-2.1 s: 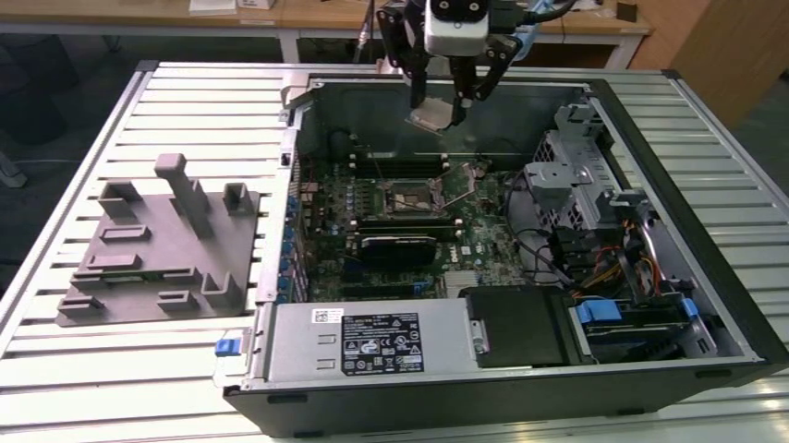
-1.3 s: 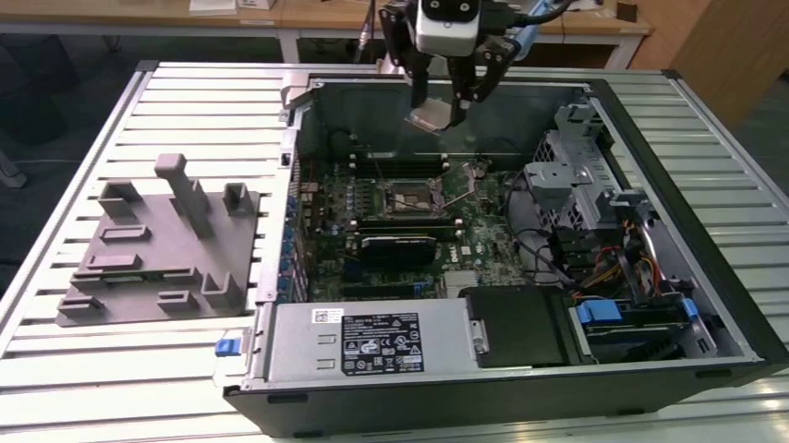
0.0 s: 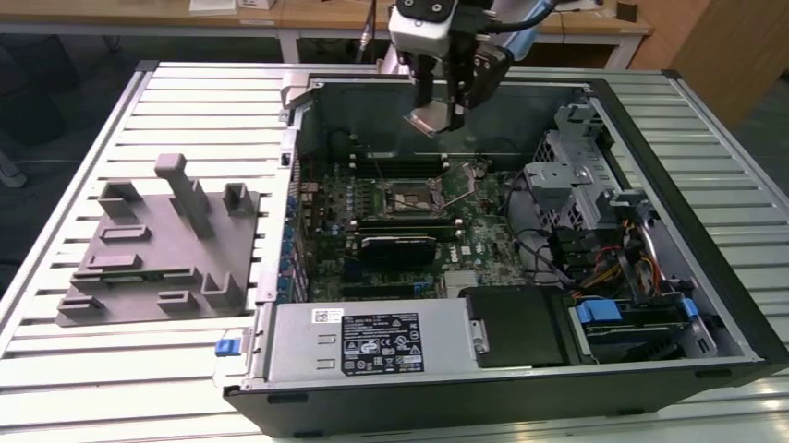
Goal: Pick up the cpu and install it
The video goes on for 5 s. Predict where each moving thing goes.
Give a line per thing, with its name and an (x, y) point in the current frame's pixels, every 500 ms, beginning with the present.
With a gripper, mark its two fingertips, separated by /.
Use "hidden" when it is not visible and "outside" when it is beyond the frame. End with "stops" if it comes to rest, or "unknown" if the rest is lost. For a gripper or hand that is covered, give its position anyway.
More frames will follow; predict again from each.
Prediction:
gripper: (450, 136)/(424, 116) (449, 138)/(425, 117) (448, 139)/(427, 117) (447, 139)/(427, 117) (446, 141)/(427, 119) (445, 144)/(427, 122) (443, 149)/(427, 126) (440, 154)/(429, 130) stops

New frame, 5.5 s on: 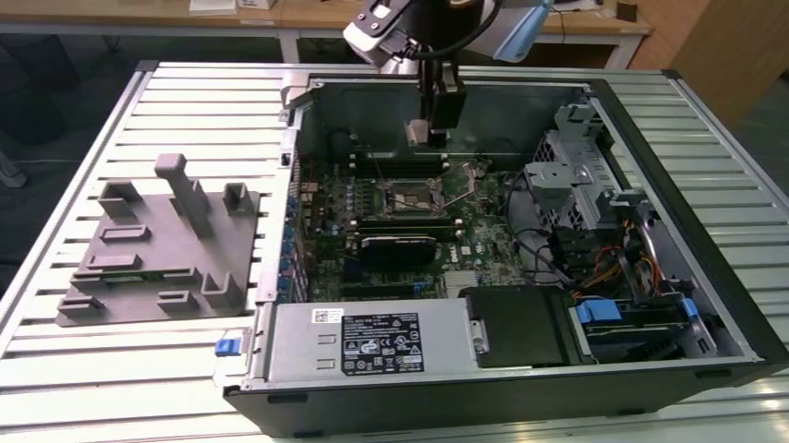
silver square CPU: (428, 132) (426, 135) (425, 138) (424, 140) (424, 141) (424, 142) (424, 144) (423, 147) (423, 151) (422, 155) (422, 158)
gripper: (434, 153)/(428, 130) (432, 155)/(426, 133) (431, 160)/(426, 137) (431, 161)/(426, 138) (431, 162)/(425, 139) (431, 162)/(425, 140) (431, 164)/(425, 142) (430, 167)/(425, 145) (429, 171)/(424, 149) (429, 176)/(423, 153) (429, 178)/(423, 155)

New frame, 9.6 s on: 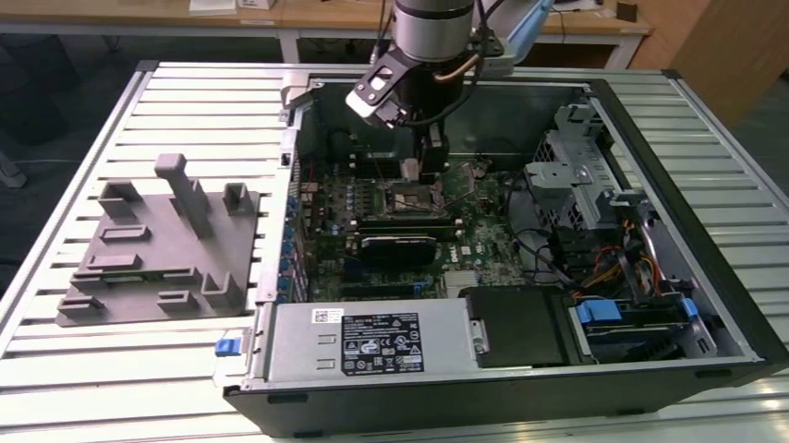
silver square CPU: (418, 169) (417, 171) (416, 174) (415, 177) (415, 180) (414, 183) (413, 187) stops
gripper: (424, 188)/(420, 166) (423, 191)/(418, 170) (422, 194)/(418, 172) (422, 197)/(417, 175) (420, 200)/(416, 178) (419, 202)/(415, 180) (418, 205)/(414, 183) stops

